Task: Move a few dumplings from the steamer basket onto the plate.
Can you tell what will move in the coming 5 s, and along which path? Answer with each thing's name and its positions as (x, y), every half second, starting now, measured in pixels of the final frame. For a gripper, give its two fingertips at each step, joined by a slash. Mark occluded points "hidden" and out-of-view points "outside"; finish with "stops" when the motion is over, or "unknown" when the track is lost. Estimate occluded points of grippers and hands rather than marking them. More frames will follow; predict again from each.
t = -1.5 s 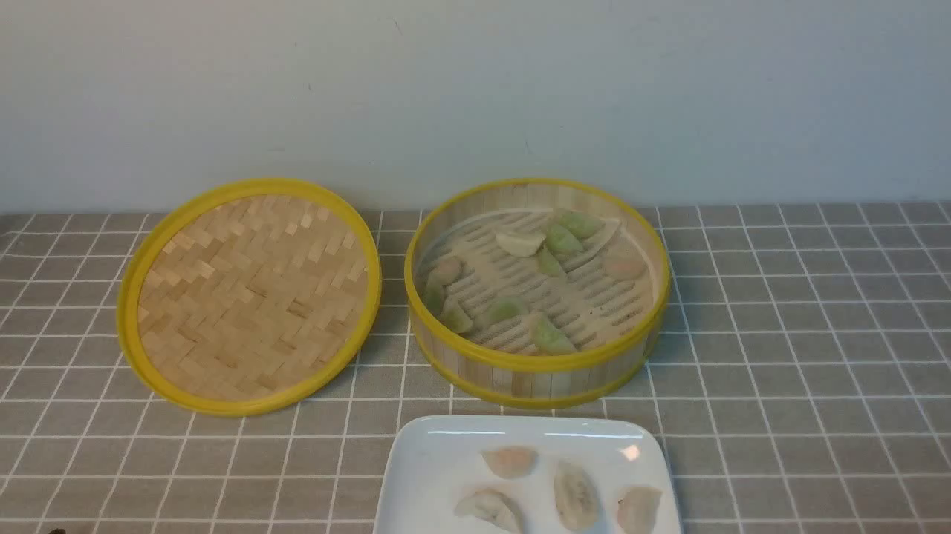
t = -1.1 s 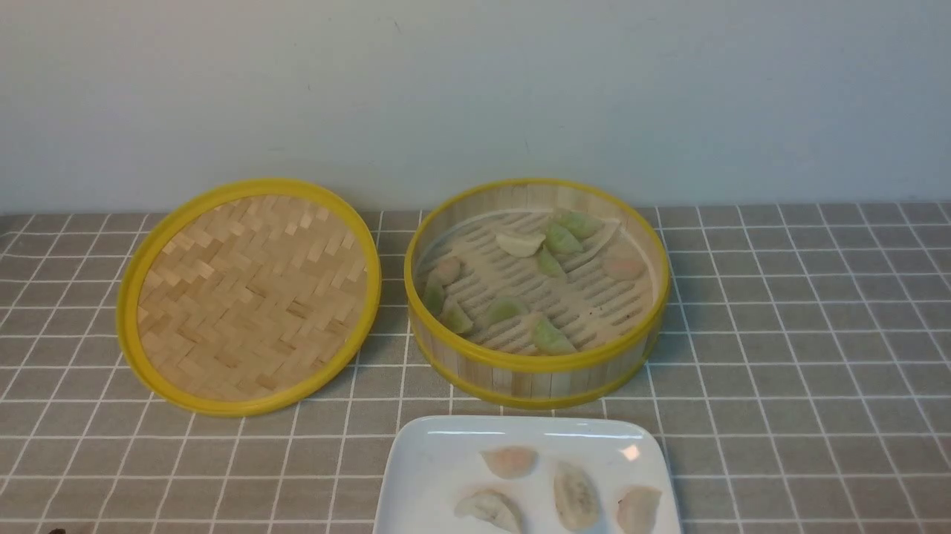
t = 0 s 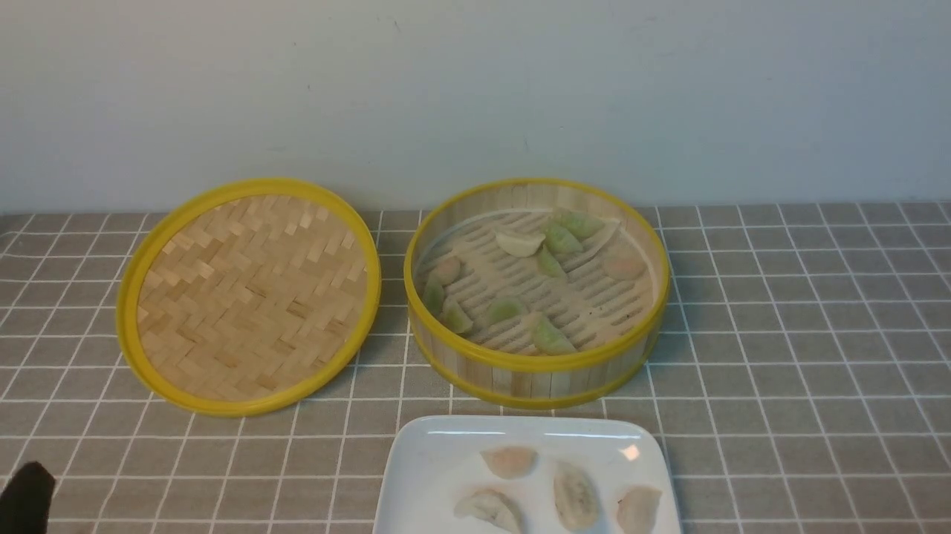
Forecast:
green dumpling: (505, 309) (505, 309) (505, 309) (505, 309) (505, 309) (505, 309) (505, 309) (505, 309) hidden (481, 168) (415, 452)
robot's left gripper: outside/(45, 484) outside outside outside (105, 347)/(105, 347) (281, 312)/(281, 312) (472, 284)/(472, 284) (490, 285)/(517, 308) (495, 301)/(508, 311) (506, 149)/(519, 155) (432, 500)/(446, 510)
robot's right gripper: outside outside outside outside outside outside outside outside (950, 445)/(950, 445) (940, 443)/(940, 443) (928, 426)/(928, 426)

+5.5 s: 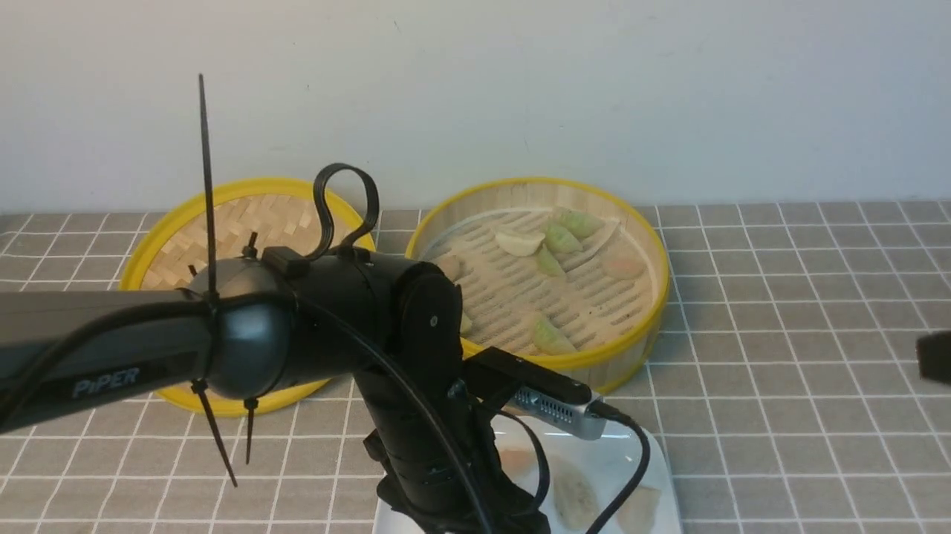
green dumpling: (551, 337) (551, 337) (551, 337) (555, 340) (573, 355) (576, 357) hidden hidden hidden (591, 530) (591, 530)
yellow-rimmed bamboo steamer basket: (538, 292) (538, 292) (538, 292) (541, 295) (556, 306) stops
robot's left gripper: outside (346, 361)/(347, 361) (239, 388)/(239, 388) (227, 414)/(227, 414) (227, 410)/(227, 410) (227, 407)/(227, 407) (229, 402)/(229, 402) (235, 388)/(235, 388) (240, 388)/(240, 388) (254, 371)/(254, 371) (283, 311)/(283, 311)
robot's right gripper: (929, 361)/(929, 361) (734, 243)/(736, 243) (520, 293)/(557, 280) (513, 329)/(559, 312) (536, 325)/(570, 312) (550, 356)/(602, 337) (568, 361)/(587, 354) (623, 439)/(648, 429) (565, 512)/(637, 484) (945, 260)/(946, 259) outside

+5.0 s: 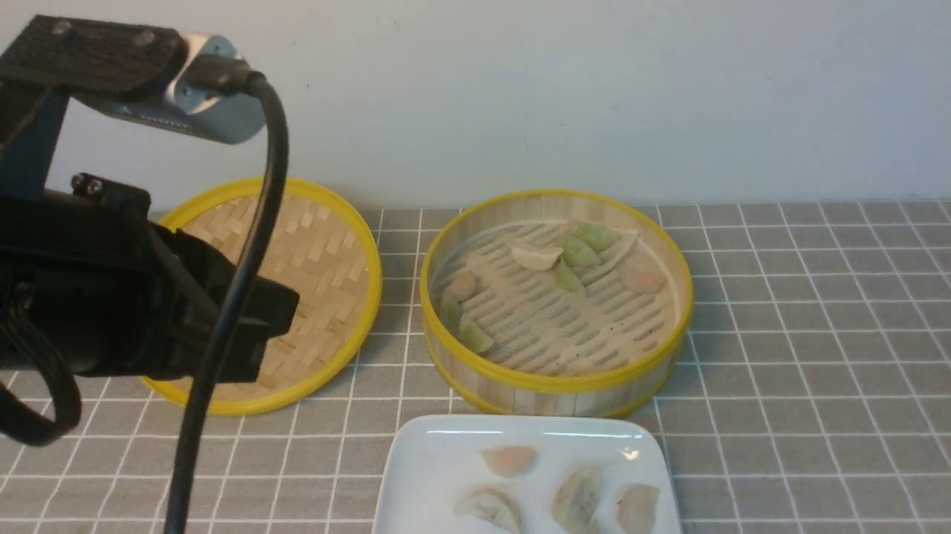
robot's left gripper: (283, 311)/(283, 311) (126, 342)/(126, 342) (83, 404)/(83, 404) (54, 499)/(54, 499) outside stops

